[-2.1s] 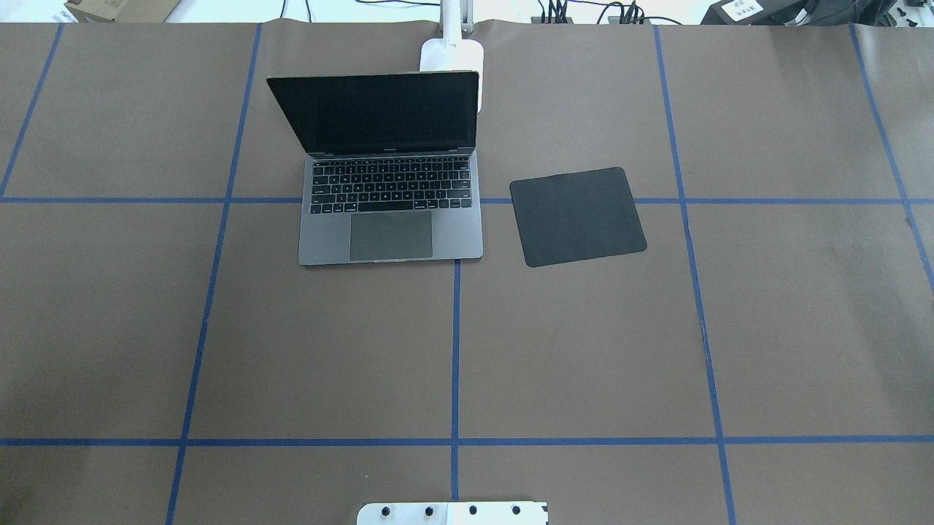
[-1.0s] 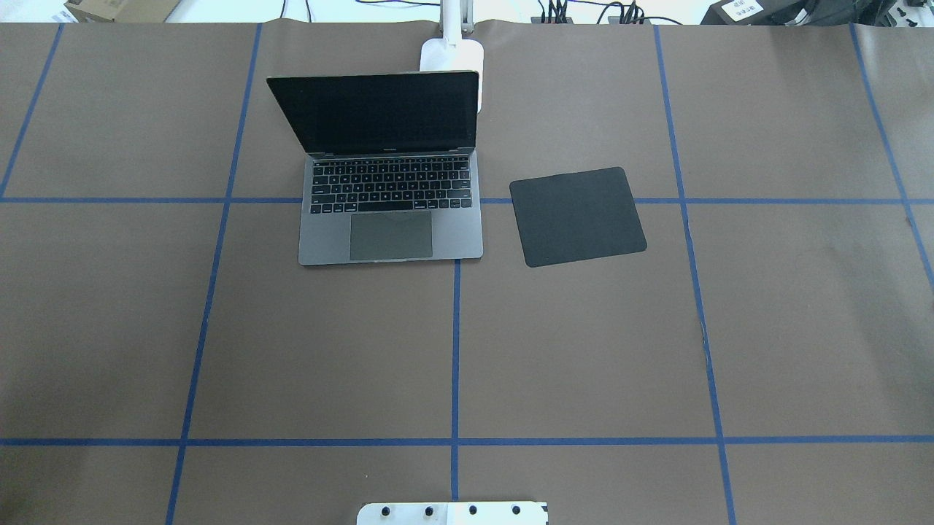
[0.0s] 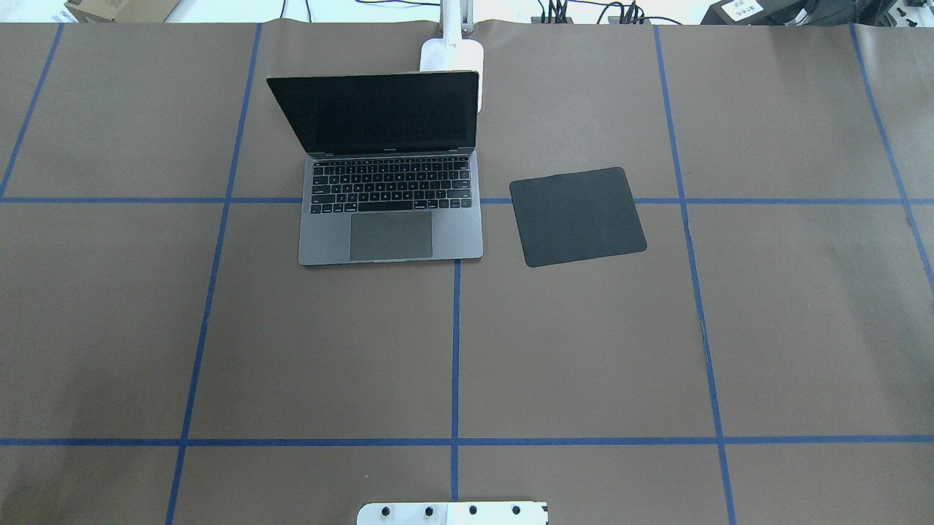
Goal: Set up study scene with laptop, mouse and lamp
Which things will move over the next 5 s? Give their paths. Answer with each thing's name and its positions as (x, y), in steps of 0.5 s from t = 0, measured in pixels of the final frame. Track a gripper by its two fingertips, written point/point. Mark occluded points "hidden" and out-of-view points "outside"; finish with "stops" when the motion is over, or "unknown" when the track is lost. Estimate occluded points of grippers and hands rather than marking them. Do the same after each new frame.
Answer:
white computer mouse: hidden hidden (184, 480) (258, 437) (402, 352) (506, 284) (540, 243) (545, 227) stops
robot's left gripper: outside outside (99, 516)/(138, 515) (251, 432)/(292, 427) (389, 352)/(431, 346) (485, 290)/(524, 284) (525, 245)/(563, 238) (543, 219)/(582, 210) (546, 213)/(590, 202) (508, 213)/(564, 202) (330, 198)/(386, 196)

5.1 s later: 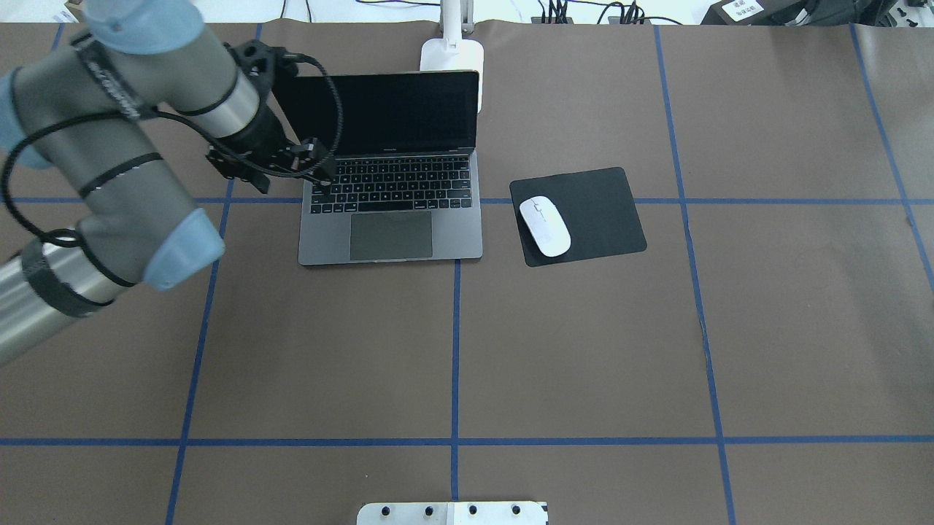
robot's left gripper: (269, 188)/(325, 191) (11, 164)/(63, 184) outside outside outside outside stops

